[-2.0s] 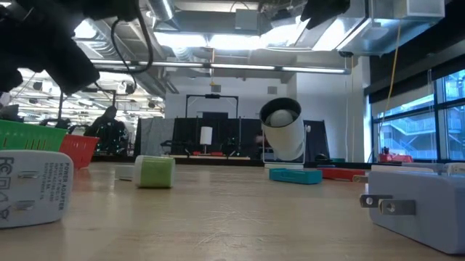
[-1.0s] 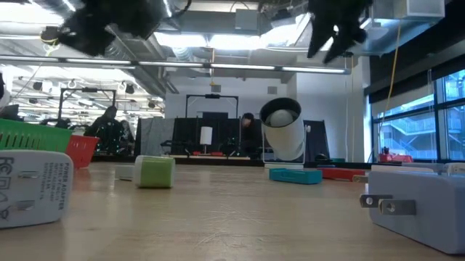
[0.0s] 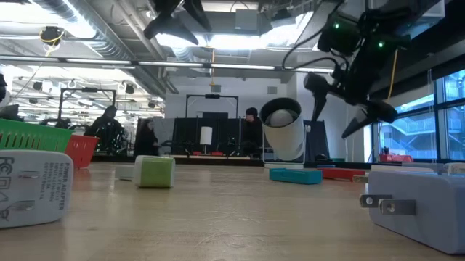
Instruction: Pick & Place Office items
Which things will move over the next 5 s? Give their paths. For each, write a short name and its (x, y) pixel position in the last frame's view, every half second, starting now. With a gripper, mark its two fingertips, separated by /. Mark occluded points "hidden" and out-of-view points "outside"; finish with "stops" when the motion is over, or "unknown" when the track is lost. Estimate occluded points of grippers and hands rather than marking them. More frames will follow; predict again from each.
blue power bank: (329, 169) (329, 169) (329, 169) (330, 169) (333, 167) (326, 153) (305, 106) (288, 49) (276, 7) hidden hidden
robot's left gripper: (198, 44)/(210, 33) (197, 49)/(208, 39) (196, 51)/(207, 42) (196, 51)/(207, 42) (196, 51)/(207, 42) (195, 51)/(206, 43) (196, 51)/(207, 42) (219, 28)/(228, 17) outside outside outside
robot's right gripper: (312, 126)/(342, 138) (314, 161)/(345, 166) (315, 171)/(346, 173) (326, 176)/(349, 175) (328, 177)/(340, 176) (310, 160)/(320, 160) (286, 108)/(294, 114) (265, 39)/(270, 52) outside/(256, 11) outside outside

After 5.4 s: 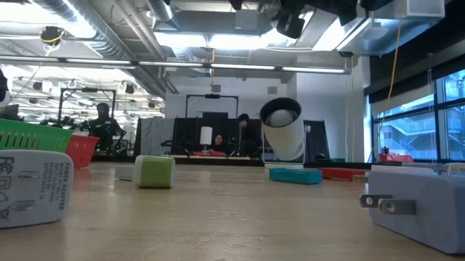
blue power bank: hidden hidden hidden hidden (185, 21) (93, 65) (30, 99) hidden hidden hidden hidden
robot's left gripper: outside outside outside outside (225, 10)/(225, 5) (78, 59)/(79, 56) (39, 113)/(41, 112) (41, 125)/(44, 124) (74, 102)/(80, 98) (141, 49)/(146, 41) (175, 27)/(178, 18)
robot's right gripper: outside outside outside outside/(272, 11) outside/(284, 2) outside/(283, 7) outside/(281, 13) outside/(281, 14) outside/(281, 15) (297, 20)/(295, 49) (367, 108)/(381, 111)

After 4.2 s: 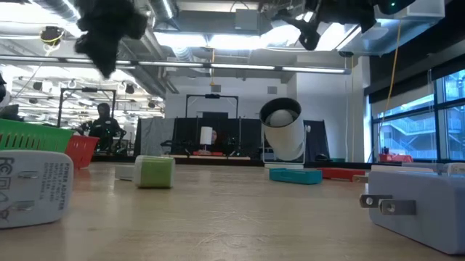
light gray charger: (423, 169) (423, 169) (423, 169) (423, 169) (423, 169) (424, 169) (416, 165) (362, 134) (288, 65) (271, 40) (249, 15)
robot's left gripper: (108, 78)/(113, 72) (161, 36)/(166, 27) (176, 26)/(179, 17) stops
robot's right gripper: outside/(282, 19) (317, 68)/(324, 89) (379, 109)/(392, 111) (404, 139)/(421, 137) (406, 161)/(427, 159) (410, 175)/(433, 172) (401, 174)/(417, 175) (338, 133)/(350, 139) (274, 55)/(283, 69) (261, 32)/(269, 47) (243, 3)/(250, 22)

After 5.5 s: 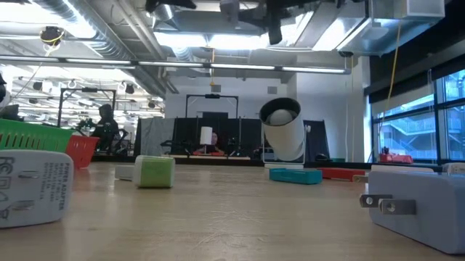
robot's left gripper: (196, 7)/outside outside outside outside outside outside outside outside outside outside (140, 28)/(148, 15)
robot's right gripper: outside/(230, 15) outside outside outside outside outside outside outside/(240, 2) outside/(274, 10) outside/(287, 7) outside/(287, 13)

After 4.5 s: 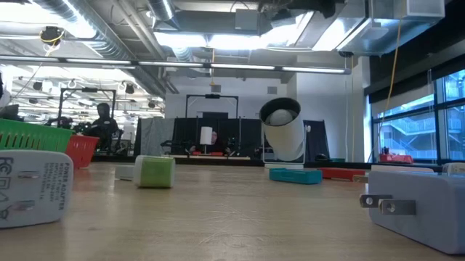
white power bank: (138, 173) (138, 173) (138, 173) (138, 173) (138, 173) (138, 173) (138, 173) (138, 173) (139, 173) (149, 170) (203, 129)
robot's left gripper: outside (140, 28)/(148, 15) outside outside outside outside (111, 98)/(131, 86) (158, 145)/(175, 134) (144, 176)/(162, 174) (144, 177)/(159, 176) (209, 138)/(223, 131)
robot's right gripper: outside/(287, 7) outside/(287, 13) outside/(290, 20) (283, 1)/(292, 22) (283, 2)/(292, 22) (283, 1)/(292, 22) (282, 0)/(292, 23) (283, 1)/(293, 24) (285, 4)/(294, 26) (288, 10)/(296, 30) (288, 10)/(296, 29)

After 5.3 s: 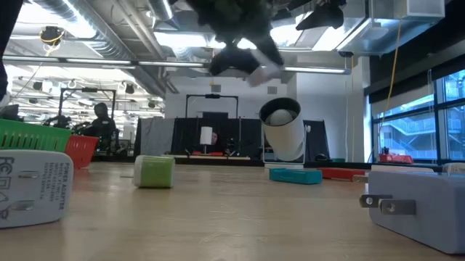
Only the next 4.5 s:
white power bank: (264, 75) (246, 51) (227, 27) (208, 4) (144, 40) (80, 76) (45, 119) (49, 124) hidden hidden
robot's left gripper: (269, 78)/(279, 66) (280, 22)/(287, 7) outside (214, 10)/outside (138, 39)/(143, 37) (86, 73)/(96, 73) (50, 123)/(66, 125) (53, 124)/(68, 127) (44, 133)/(59, 140) (36, 132)/(54, 142)
robot's right gripper: (288, 10)/(296, 29) (290, 12)/(298, 32) (289, 14)/(300, 33) (288, 14)/(301, 34) (288, 15)/(302, 35) (284, 23)/(299, 40) (274, 36)/(290, 51) stops

